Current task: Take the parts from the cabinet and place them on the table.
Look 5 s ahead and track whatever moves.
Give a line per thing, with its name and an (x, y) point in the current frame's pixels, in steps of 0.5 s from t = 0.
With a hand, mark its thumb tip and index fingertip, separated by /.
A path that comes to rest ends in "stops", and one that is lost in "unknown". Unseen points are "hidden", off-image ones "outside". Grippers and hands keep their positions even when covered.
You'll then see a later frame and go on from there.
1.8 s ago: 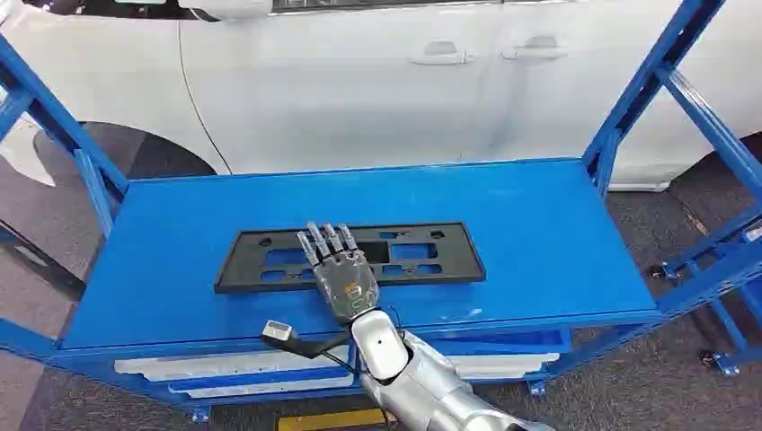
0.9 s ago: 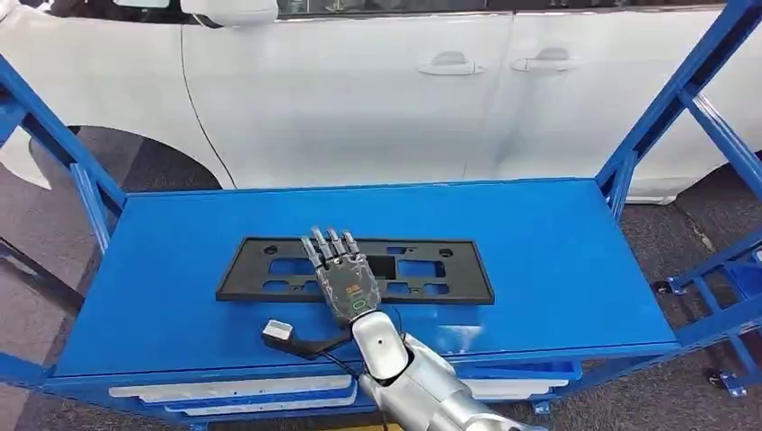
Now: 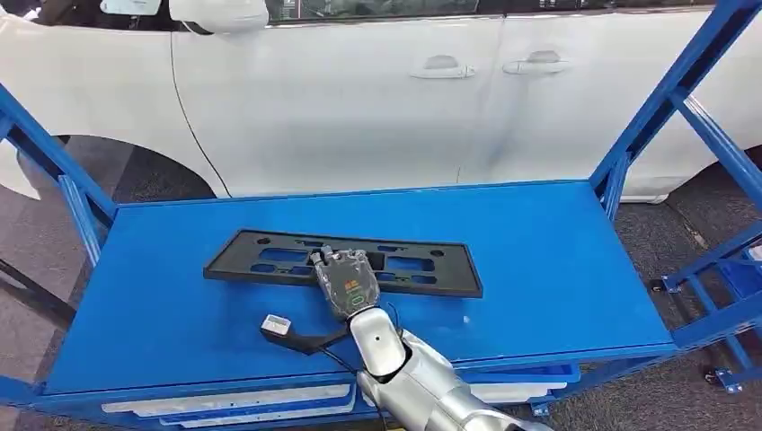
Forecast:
black license plate holder: (344, 263) (345, 237) (361, 218) (434, 233) (507, 247) (536, 250) (539, 245) (543, 242) (548, 238) (551, 223) (554, 213)
right robot hand: (327, 277)/(313, 255) (334, 249)/(328, 223) (353, 226)/(352, 198) (420, 226)/(416, 198) (487, 226)/(479, 198) (509, 228)/(499, 199) (504, 231)/(492, 203) (499, 232)/(486, 207) (495, 233)/(481, 212) (485, 230)/(469, 210) (474, 227)/(457, 207)

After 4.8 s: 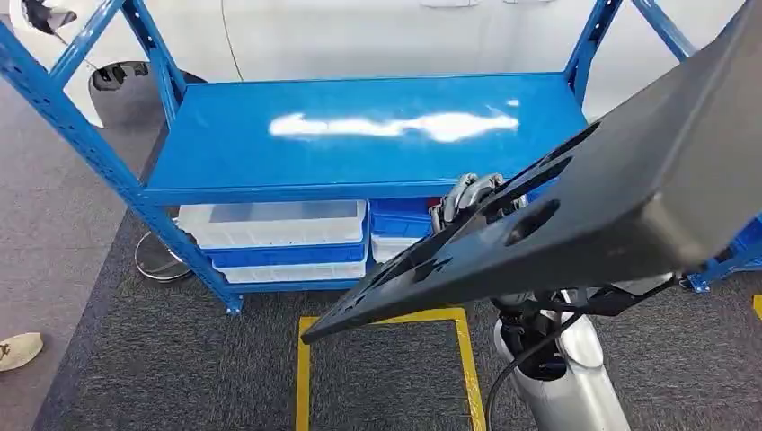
black license plate holder: (554, 214) (554, 212) (554, 209) (556, 239) (559, 277) (560, 290) (560, 290) (561, 292) (563, 292) stops
right robot hand: (479, 229)/(462, 208) (468, 224)/(451, 206) (458, 220)/(439, 204) (468, 229)/(448, 213) (483, 241)/(462, 225) (479, 251)/(456, 235) (470, 256)/(445, 240) (475, 257)/(450, 241) (479, 256)/(455, 240) (475, 260)/(451, 242) (469, 257)/(444, 242)

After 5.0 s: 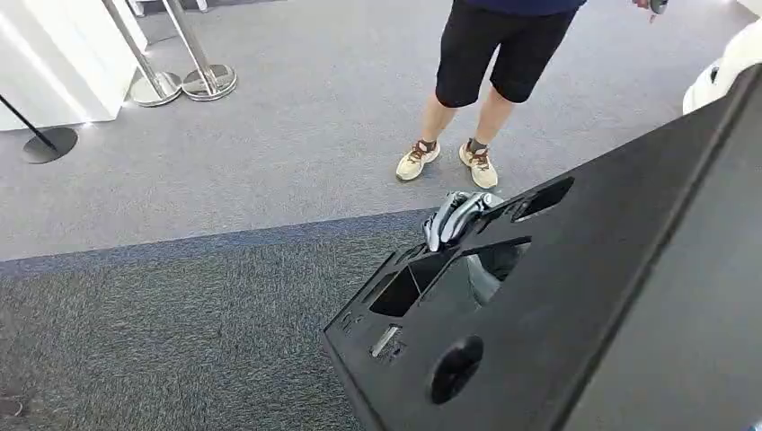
black license plate holder: (562, 286) (561, 280) (560, 275) (556, 271) (552, 268) (548, 264) (539, 261) (533, 259) (533, 257) (531, 253) (542, 261)
right robot hand: (469, 257)/(444, 242) (465, 255)/(441, 240) (462, 253)/(438, 237) (459, 251)/(436, 236) (458, 249)/(434, 235) (456, 248)/(432, 233) (452, 247)/(429, 233) (450, 246)/(426, 233) (450, 244)/(426, 231) (452, 243)/(428, 230) (462, 244)/(438, 230)

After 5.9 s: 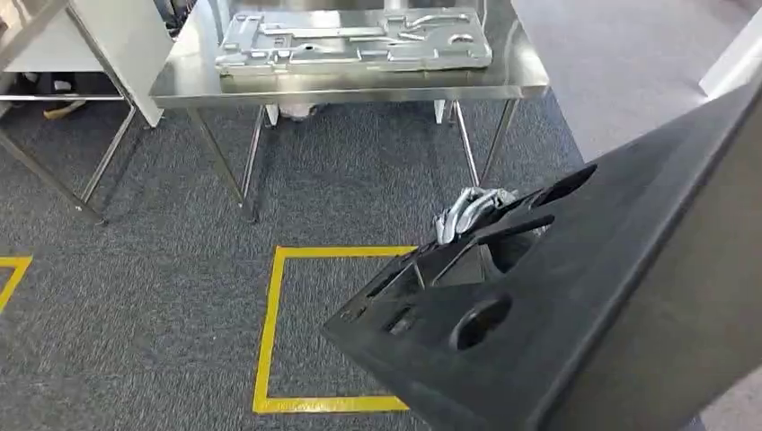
black license plate holder: (566, 281) (560, 244) (564, 244) (565, 287) (566, 304) (566, 301) (558, 307) (552, 313) (549, 315) (513, 294) (426, 188)
right robot hand: (482, 246)/(460, 231) (474, 235)/(451, 220) (482, 230)/(460, 217) (512, 240)/(494, 224) (527, 244)/(511, 226) (521, 243)/(502, 224) (500, 250)/(476, 231) (487, 260)/(464, 238) (484, 266)/(460, 242) (485, 260)/(468, 236) (509, 198)/(516, 177)

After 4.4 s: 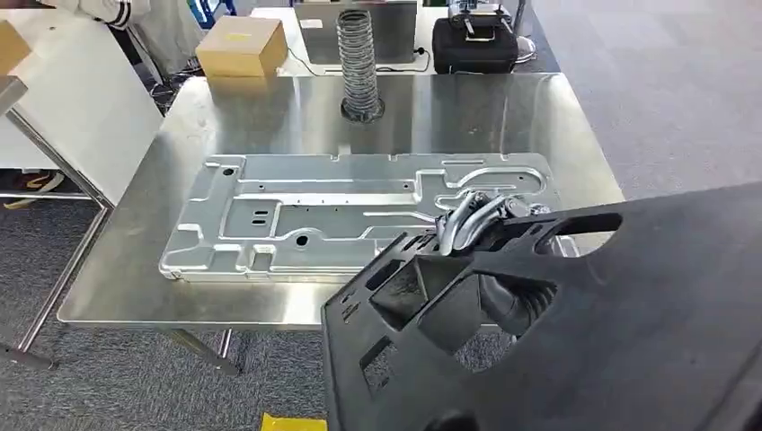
black license plate holder: (542, 318) (399, 198) (533, 151) (418, 196) (411, 204) (433, 224) (416, 223) (418, 221) (425, 220) (432, 218) (419, 194)
right robot hand: (480, 273)/(457, 248) (505, 211)/(512, 191) (526, 149)/(533, 124) (405, 198)/(396, 170) (394, 213)/(383, 183) (379, 236)/(367, 170) (381, 203)/(369, 142) (469, 233)/(467, 154) (579, 278)/(588, 175) (689, 323)/(710, 196) (697, 342)/(724, 223)

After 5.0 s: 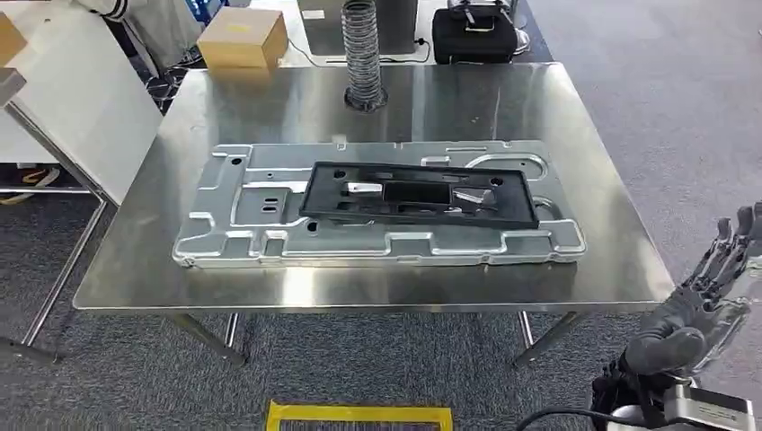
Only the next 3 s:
black license plate holder: (419, 194) (443, 173) (436, 148) (446, 129) (431, 105) (431, 85) (412, 65)
right robot hand: (697, 342)/(724, 223) (691, 367)/(751, 293) outside outside outside outside outside

